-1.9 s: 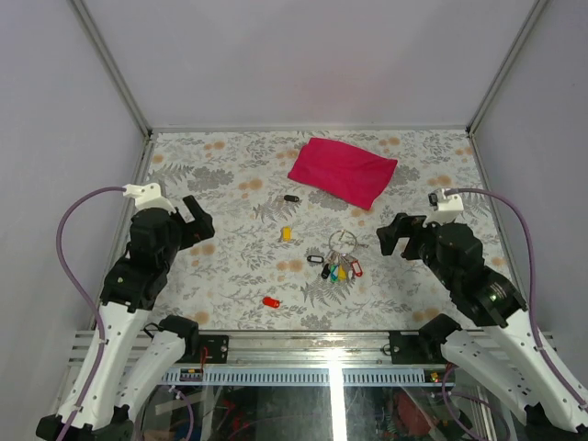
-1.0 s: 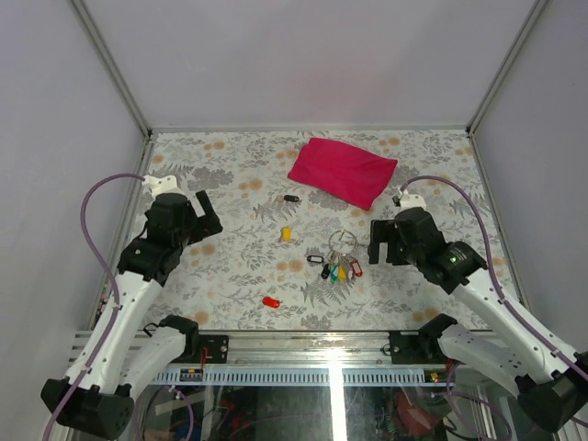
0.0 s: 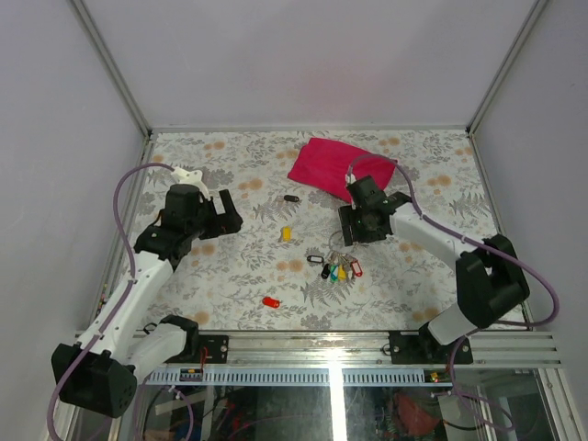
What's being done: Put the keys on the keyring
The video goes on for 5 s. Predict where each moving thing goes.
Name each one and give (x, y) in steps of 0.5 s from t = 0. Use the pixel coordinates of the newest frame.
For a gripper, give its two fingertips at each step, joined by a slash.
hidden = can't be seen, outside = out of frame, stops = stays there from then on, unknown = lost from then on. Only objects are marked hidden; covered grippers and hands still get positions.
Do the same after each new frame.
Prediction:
robot's left gripper: (210, 225)/(241, 219) (212, 226)/(243, 220) (212, 225)/(243, 220) (212, 225)/(243, 220) (231, 219)/(260, 214) (279, 227)/(305, 229) (300, 231)/(320, 236) (309, 234)/(324, 239) (315, 230)/(328, 236) (311, 234)/(324, 239) (302, 228)/(318, 233)
robot's right gripper: (348, 244)/(367, 240) (349, 236)/(361, 233) (351, 238)/(359, 236) (354, 236)/(356, 235) (351, 244)/(351, 244) (347, 247)/(347, 247) (345, 244)/(345, 244) (343, 243)/(343, 243) (343, 243)/(343, 243) (336, 241)/(347, 239) (335, 240)/(347, 239)

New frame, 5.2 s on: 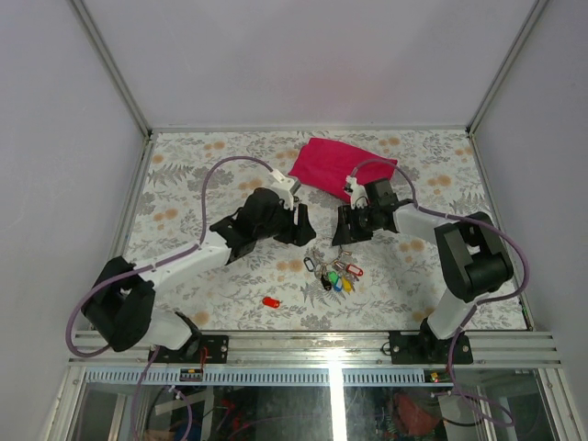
metal keyring with tagged keys: (333, 266) (333, 266) (325, 261) (324, 241) (326, 232) (327, 226) (327, 221) (324, 221) stops
robot's left gripper: (298, 227)/(315, 233) (288, 227)/(309, 232) (264, 201)/(290, 204) (255, 196)/(284, 202) (251, 195)/(280, 206) (265, 209)/(293, 223) (269, 209)/(292, 228) (275, 207)/(294, 229) (287, 213)/(300, 230) (294, 217)/(305, 232) (293, 213)/(304, 226)
robot's right gripper: (333, 243)/(344, 242) (334, 248)/(334, 248) (331, 238)/(331, 238) (334, 223)/(334, 223) (341, 222)/(341, 222) (344, 207)/(344, 207) (344, 203)/(344, 203) (339, 202)/(339, 202) (336, 202)/(336, 202) stops

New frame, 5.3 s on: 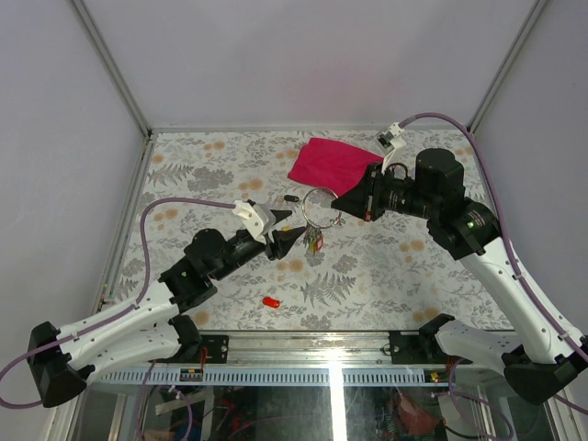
robot's left gripper: (294, 213)/(306, 227) (294, 213)/(308, 230) (295, 212)/(309, 229) (297, 209)/(310, 225) (301, 213)/(309, 222) (304, 218)/(305, 219) (300, 219)/(301, 221) (290, 222)/(291, 224) (290, 216)/(303, 234) (298, 212)/(311, 229) (302, 216)/(313, 231)

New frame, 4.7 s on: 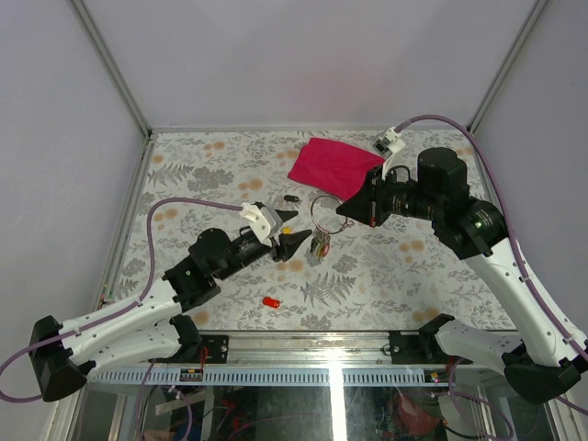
metal keyring with tagged keys: (326, 228) (326, 226) (325, 225) (325, 225) (325, 225) (325, 226) (324, 227) (320, 230) (309, 229) (292, 230) (301, 256)
robot's left gripper: (300, 214)/(312, 230) (304, 218)/(314, 233) (307, 218)/(315, 229) (308, 218)/(317, 230) (311, 217)/(319, 227) (315, 218)/(320, 225) (316, 221)/(317, 222) (305, 217)/(305, 218) (293, 210)/(293, 211) (288, 211)/(288, 212) (296, 233)/(295, 234)
robot's right gripper: (338, 209)/(339, 208) (337, 207)/(337, 207) (336, 207)/(336, 206) (335, 207)/(336, 206) (335, 206)/(335, 206) (335, 207)/(335, 206) (335, 207)/(335, 207) (335, 211)/(335, 210) (333, 215)/(336, 212) (338, 218)/(346, 210) (344, 238)/(353, 226)

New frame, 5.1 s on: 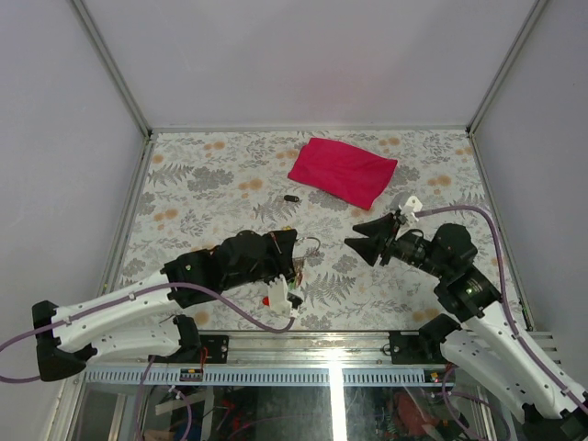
metal keyring with tagged keys: (302, 260) (307, 252) (318, 254) (319, 254) (319, 246) (327, 242) (335, 238) (342, 243) (343, 248) stops
robot's left gripper: (296, 234)/(295, 234) (303, 229)/(302, 229) (312, 228)/(311, 228) (314, 228)/(313, 228) (314, 224)/(311, 224) (313, 219)/(301, 225) (308, 214)/(309, 235) (316, 228)/(334, 254) (320, 213)/(334, 219) (333, 212)/(342, 216) (337, 216)/(344, 219)
robot's right gripper: (344, 239)/(352, 227) (330, 241)/(336, 224) (320, 244)/(324, 223) (306, 249)/(307, 234) (303, 237)/(303, 235) (313, 228)/(313, 226) (330, 226)/(330, 224) (337, 231)/(337, 229) stops

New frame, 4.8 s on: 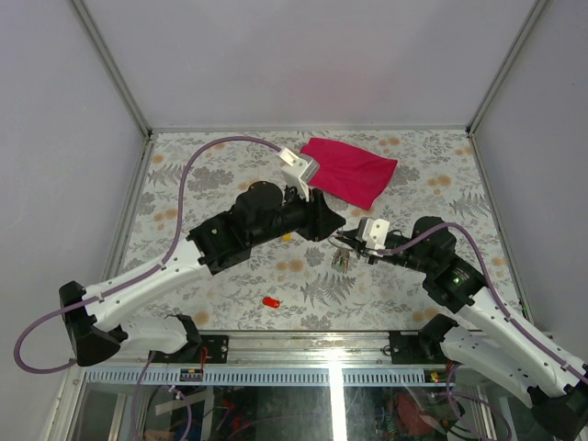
metal keyring with tagged keys: (342, 251) (342, 251) (342, 249) (339, 247) (337, 246) (336, 246) (337, 245) (339, 244) (347, 246) (359, 260) (364, 268)
robot's left gripper: (336, 213)/(344, 218) (340, 217)/(344, 219) (342, 220)/(344, 221) (341, 217)/(342, 218) (337, 211)/(338, 211) (337, 211)/(339, 211) (334, 207)/(342, 210) (334, 207)/(341, 210) (325, 209)/(338, 213) (290, 240)/(313, 246) (266, 266)/(289, 268)
robot's right gripper: (336, 236)/(336, 234) (336, 235)/(337, 233) (337, 232)/(338, 230) (336, 232)/(341, 220) (332, 224)/(336, 216) (331, 216)/(331, 216) (332, 219)/(332, 219) (335, 218)/(335, 218) (340, 224)/(340, 224) (354, 237)/(354, 237) (355, 245)/(355, 245)

